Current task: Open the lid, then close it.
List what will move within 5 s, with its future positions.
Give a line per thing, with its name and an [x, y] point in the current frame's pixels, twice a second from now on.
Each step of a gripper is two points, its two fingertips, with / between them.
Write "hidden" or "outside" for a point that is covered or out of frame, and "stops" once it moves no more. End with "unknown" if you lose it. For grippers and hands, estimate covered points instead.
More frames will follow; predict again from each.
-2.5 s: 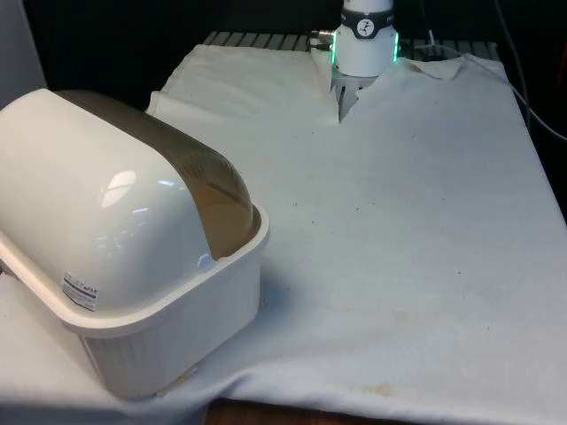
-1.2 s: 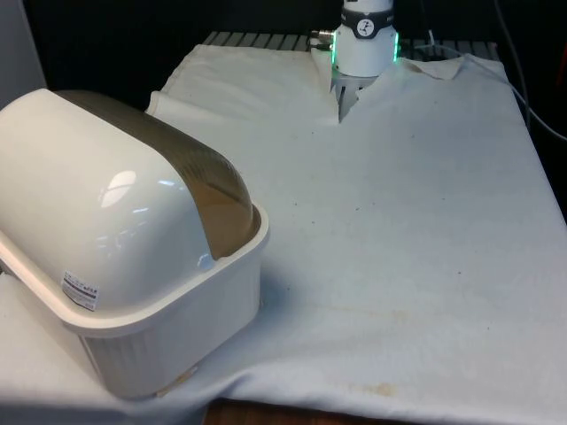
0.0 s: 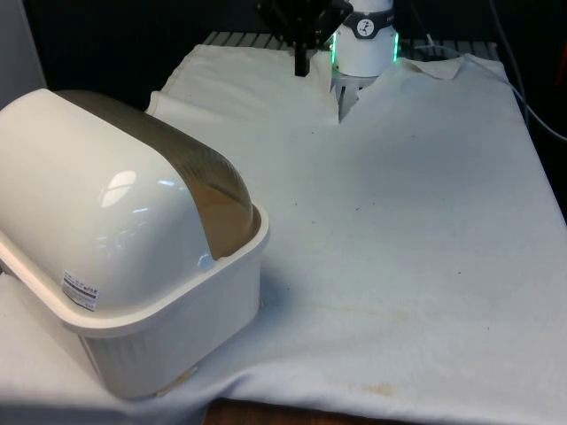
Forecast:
translucent brown box lid: [175, 163] [175, 163] [175, 163] [175, 163] [175, 163] [175, 163] [172, 162] [170, 162] [165, 161] [157, 158] [161, 156]
black robot gripper: [299, 74]/[305, 75] [267, 102]/[274, 103] [247, 124]/[254, 125] [238, 140]/[245, 141] [226, 155]/[233, 156] [213, 161]/[220, 163] [204, 161]/[211, 163] [196, 161]/[202, 163] [186, 158]/[192, 161] [174, 147]/[181, 151] [165, 126]/[171, 129]

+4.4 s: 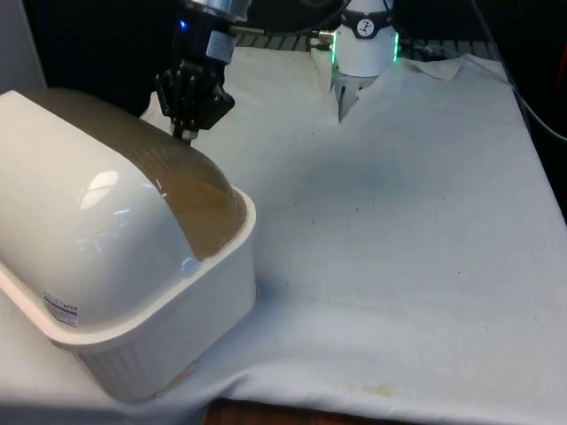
translucent brown box lid: [156, 158] [161, 157] [161, 154] [158, 151] [152, 149] [143, 148] [138, 147] stops
black robot gripper: [176, 151]/[183, 155] [167, 129]/[173, 133] [156, 112]/[162, 116] [149, 118]/[155, 122] [136, 108]/[143, 112] [126, 114]/[132, 118] [112, 110]/[117, 115] [96, 93]/[101, 98] [81, 85]/[85, 89] [74, 103]/[78, 107] [75, 112]/[79, 116]

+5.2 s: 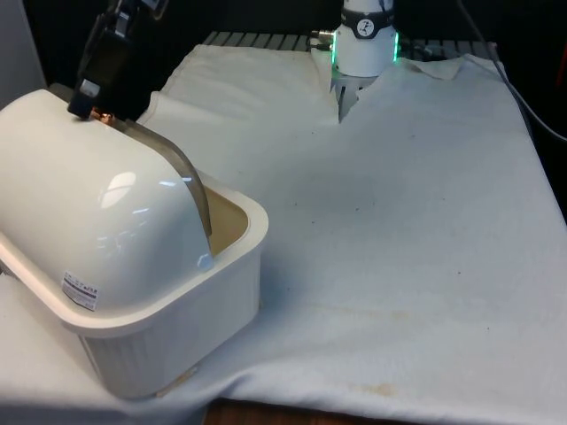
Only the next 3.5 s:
translucent brown box lid: [139, 147] [144, 147] [148, 148] [158, 151] [167, 156] [171, 159] [173, 161] [175, 163]
black robot gripper: [75, 112]/[79, 116] [86, 112]/[89, 116] [95, 112]/[97, 115] [117, 112]/[118, 115] [140, 113]/[140, 116] [164, 109]/[164, 112] [190, 101]/[190, 104] [215, 94]/[215, 96]

